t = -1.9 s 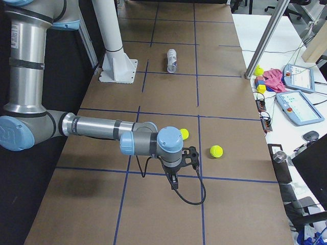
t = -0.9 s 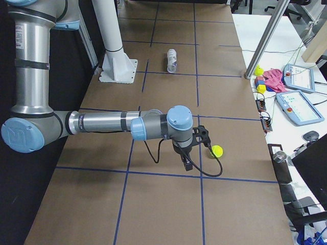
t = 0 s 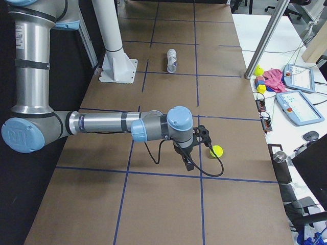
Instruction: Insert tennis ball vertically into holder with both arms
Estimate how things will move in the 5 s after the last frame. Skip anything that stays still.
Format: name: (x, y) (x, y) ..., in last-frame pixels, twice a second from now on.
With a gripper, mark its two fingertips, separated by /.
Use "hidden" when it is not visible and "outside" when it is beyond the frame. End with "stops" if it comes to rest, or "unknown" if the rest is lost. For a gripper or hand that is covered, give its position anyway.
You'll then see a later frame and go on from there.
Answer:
robot's left gripper: (202, 2)/(193, 5) (200, 16)/(190, 19) (191, 28)/(180, 29) (183, 38)/(172, 40) (177, 48)/(165, 50) (176, 56)/(165, 58) (175, 60)/(164, 62) (176, 63)/(165, 66) (176, 64)/(166, 67) (175, 67)/(165, 69) (175, 67)/(165, 70)
robot's right gripper: (182, 150)/(189, 167) (182, 151)/(188, 168) (182, 151)/(188, 169) (181, 152)/(188, 169) (181, 152)/(187, 170) (181, 153)/(187, 170) (180, 154)/(186, 171) stops

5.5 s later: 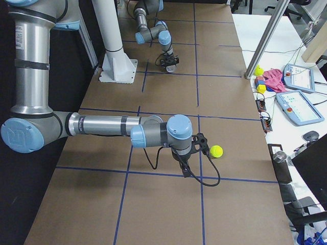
clear tennis ball can: (171, 61) (173, 57) (175, 53) (175, 49) (176, 46) (178, 49) (177, 54) (177, 59) stops
robot's left gripper: (175, 67)/(167, 69) (176, 60)/(167, 63) (181, 56)/(171, 59) (181, 49)/(171, 52) (183, 39)/(172, 41) (185, 44)/(176, 47) (184, 51)/(175, 53) (183, 54)/(174, 56) stops
robot's right gripper: (180, 156)/(186, 173) (180, 156)/(186, 173) (180, 156)/(186, 174) (180, 156)/(186, 174) (181, 156)/(186, 174) (181, 156)/(187, 173) (181, 156)/(187, 173) (181, 156)/(187, 173) (182, 153)/(188, 171) (184, 146)/(191, 162) (185, 127)/(190, 141)

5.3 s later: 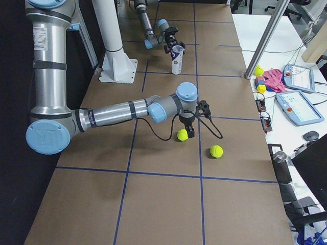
yellow tennis ball: (183, 135) (183, 135) (183, 135) (183, 135) (183, 135) (184, 134) (185, 124) (189, 103) (189, 73) (184, 46) (182, 44)
robot's right gripper: (185, 121)/(189, 135) (184, 121)/(189, 133) (184, 122)/(189, 134) (183, 126)/(188, 137) (181, 128)/(186, 140) (181, 131)/(186, 142) (182, 128)/(186, 136) (188, 99)/(191, 108) (191, 64)/(193, 72) (183, 42)/(183, 50) (176, 38)/(176, 45)

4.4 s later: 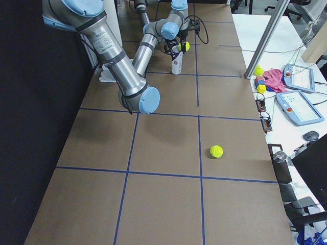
yellow tennis ball: (184, 46) (182, 45) (180, 43) (178, 44) (178, 55) (177, 67) stops
robot's right gripper: (184, 44)/(184, 52) (176, 38)/(176, 45) (177, 38)/(177, 45) (179, 40)/(179, 46) (178, 38)/(178, 47) (181, 39)/(181, 47) (189, 48)/(192, 57) (200, 67)/(206, 76) (209, 93)/(219, 103) (216, 123)/(227, 134) (211, 140)/(222, 151)

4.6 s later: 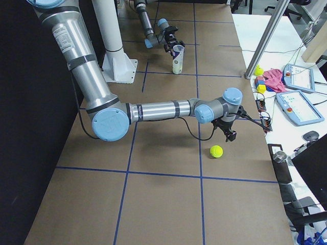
yellow tennis ball: (216, 152) (216, 152) (216, 152) (216, 152) (217, 153) (217, 153) (217, 153) (217, 153) (217, 137) (216, 118) (214, 98)
robot's right gripper: (215, 129)/(227, 140) (210, 141)/(221, 153) (207, 143)/(218, 154) (206, 146)/(217, 157) (207, 148)/(218, 159) (211, 148)/(222, 158) (210, 150)/(221, 160) (209, 149)/(220, 159) (212, 149)/(219, 157) (218, 131)/(225, 138) (211, 96)/(215, 104)

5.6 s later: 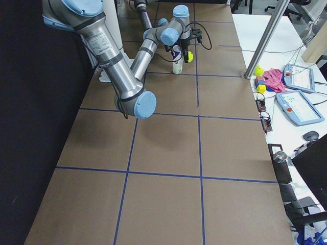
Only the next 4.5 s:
yellow tennis ball: (188, 57) (175, 43) (176, 46) (177, 49) (178, 53) (178, 57) (178, 61) stops
robot's left gripper: (184, 52)/(173, 55) (184, 52)/(173, 55) (184, 53)/(173, 56) (184, 53)/(173, 56) (184, 53)/(173, 56) (184, 53)/(173, 56) (184, 51)/(174, 54) (185, 46)/(174, 49) (188, 42)/(177, 45) (189, 40)/(178, 43)
robot's right gripper: (186, 57)/(187, 64) (173, 42)/(173, 49) (174, 37)/(174, 43) (177, 39)/(177, 45) (176, 38)/(177, 46) (176, 37)/(177, 46) (176, 36)/(177, 45) (178, 36)/(180, 44) (184, 42)/(187, 50) (194, 52)/(199, 62)

